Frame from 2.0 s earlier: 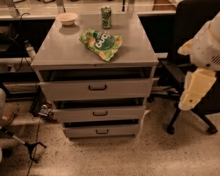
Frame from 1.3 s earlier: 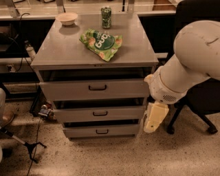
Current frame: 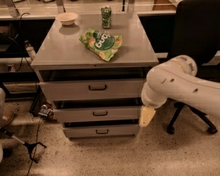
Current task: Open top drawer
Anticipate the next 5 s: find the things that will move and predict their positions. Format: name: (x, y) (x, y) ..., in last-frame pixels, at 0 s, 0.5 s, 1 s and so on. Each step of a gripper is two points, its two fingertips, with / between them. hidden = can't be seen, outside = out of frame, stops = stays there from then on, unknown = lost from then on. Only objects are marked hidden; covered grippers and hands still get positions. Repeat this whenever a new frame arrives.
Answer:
grey drawer with black handle: (97, 85) (97, 85) (97, 85) (97, 85) (97, 85) (97, 85) (97, 85) (97, 85) (97, 85) (97, 86) (97, 90)
robot gripper: (145, 84)/(142, 125) (143, 82)/(139, 120) (142, 82)/(137, 119) (137, 78)/(135, 116) (131, 76)/(130, 113) (125, 75)/(126, 110) (124, 73)/(124, 107) (123, 72)/(123, 103) (123, 76)/(122, 99) (122, 79)/(121, 95) (125, 87)/(125, 98)

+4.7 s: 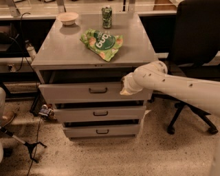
grey drawer with black handle: (97, 86) (97, 91) (97, 93) (97, 93) (96, 95) (96, 95) (96, 95) (96, 95) (96, 95) (96, 96) (95, 98)
robot gripper: (122, 80)/(121, 93) (127, 90)/(126, 101) (130, 94)/(130, 104) (132, 94)/(132, 104) (134, 97)/(134, 107) (134, 97)/(134, 107) (134, 97)/(134, 106) (135, 96)/(135, 106) (135, 96)/(135, 106) (136, 99)/(136, 109) (137, 103)/(136, 112)

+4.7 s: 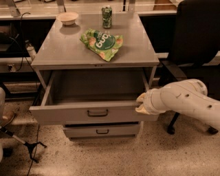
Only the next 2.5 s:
robot gripper: (137, 100)/(136, 110) (137, 104)/(137, 113) (138, 104)/(137, 113) (138, 104)/(137, 113) (143, 93)/(139, 118) (147, 83)/(141, 124)

